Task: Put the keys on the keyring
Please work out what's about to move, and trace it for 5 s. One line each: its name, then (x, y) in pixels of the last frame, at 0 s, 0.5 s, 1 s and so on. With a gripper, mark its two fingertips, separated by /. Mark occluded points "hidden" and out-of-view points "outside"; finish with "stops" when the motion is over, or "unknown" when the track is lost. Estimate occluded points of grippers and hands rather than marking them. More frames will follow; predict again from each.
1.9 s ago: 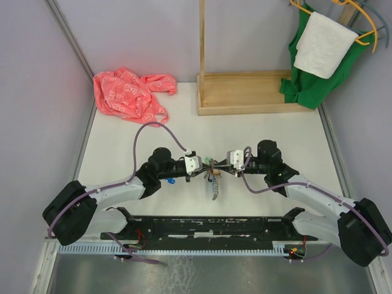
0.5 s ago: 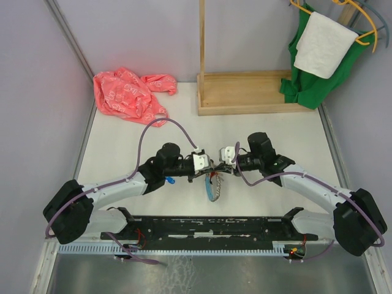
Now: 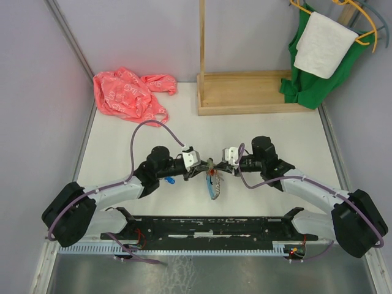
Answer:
robot's left gripper: (208, 164)/(209, 167) (208, 166)/(209, 170) (210, 168)/(210, 170) stops

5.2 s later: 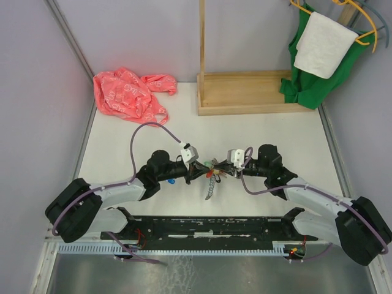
large keyring with blue handle and tagged keys: (212, 177) (213, 184) (212, 184) (211, 185) (210, 185) (216, 180) (218, 179) (219, 178) (217, 180) (220, 182) (220, 183)
robot's right gripper: (214, 167)/(214, 165) (216, 170)/(216, 163) (215, 176)/(214, 169) (214, 173)/(214, 169) (214, 172)/(214, 172) (214, 167)/(214, 167) (213, 164)/(213, 164) (213, 163)/(213, 163) (217, 167)/(218, 162) (218, 170)/(219, 162) (218, 172)/(218, 166)

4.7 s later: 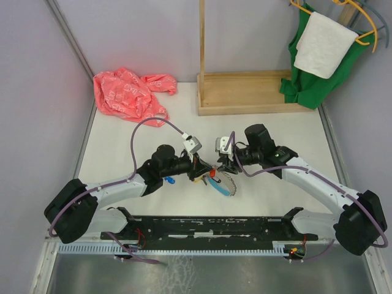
large keyring with blue handle and tagged keys: (221, 182) (220, 184) (222, 183) (220, 181) (220, 179) (219, 176) (215, 174) (211, 172) (208, 170) (208, 171) (208, 173)
robot's left gripper: (212, 168)/(212, 168) (213, 168)/(213, 168) (212, 169)/(212, 169) (211, 169)/(211, 169) (212, 169)/(212, 169) (205, 167)/(208, 169) (204, 165)/(210, 171) (205, 167)/(213, 175) (205, 165)/(214, 174) (202, 171)/(211, 178) (203, 176)/(205, 177)
robot's right gripper: (218, 169)/(218, 161) (218, 172)/(218, 167) (218, 169)/(218, 169) (217, 167)/(217, 167) (215, 166)/(215, 166) (216, 161)/(216, 161) (217, 159)/(217, 159) (216, 155)/(216, 155) (210, 155)/(210, 155) stops

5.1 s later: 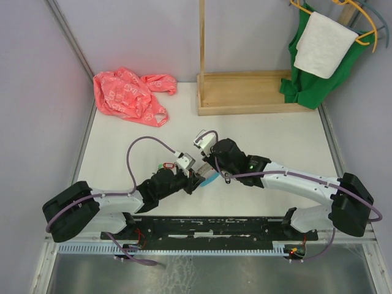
robot's right gripper: (210, 156)/(211, 155) (209, 160)/(214, 152) (207, 162)/(212, 156) (205, 162)/(210, 157) (205, 163)/(210, 158) (204, 165)/(209, 159) (208, 162)/(210, 160) (214, 162)/(215, 160) (214, 161)/(218, 156) (215, 156)/(220, 150) (211, 161)/(214, 157)

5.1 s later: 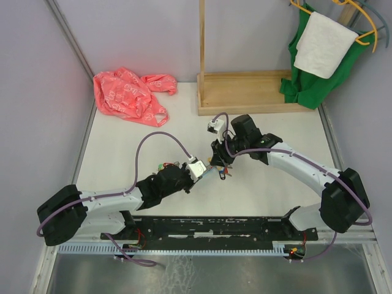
robot's left gripper: (201, 174)/(201, 176) (201, 174)/(202, 176) (201, 174)/(202, 175) (204, 176)/(205, 178) (213, 181)/(216, 188) (201, 169)/(209, 180) (201, 156)/(209, 163) (213, 161)/(217, 166) (207, 169)/(211, 172) (209, 173)/(212, 177) (210, 176)/(212, 179)

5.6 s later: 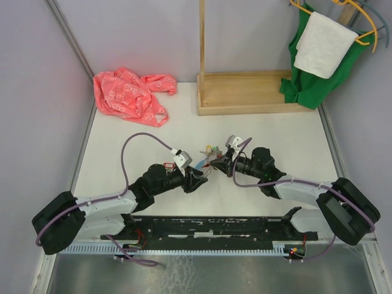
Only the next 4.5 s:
large keyring with blue handle and tagged keys: (208, 162) (208, 165) (208, 168) (208, 171) (208, 173) (208, 174) (211, 177) (209, 178) stops
robot's left gripper: (203, 173)/(207, 178) (196, 157)/(200, 162) (202, 165)/(204, 167) (206, 164)/(207, 167) (209, 168)/(209, 169) (210, 171)/(210, 171) (213, 170)/(213, 170) (208, 171)/(208, 171) stops
robot's right gripper: (210, 162)/(210, 162) (210, 158)/(210, 158) (209, 159)/(209, 159) (208, 162)/(208, 162) (207, 166)/(207, 166) (210, 169)/(210, 168) (219, 172)/(220, 165) (216, 173)/(216, 167) (211, 170)/(211, 165) (211, 173)/(210, 169)

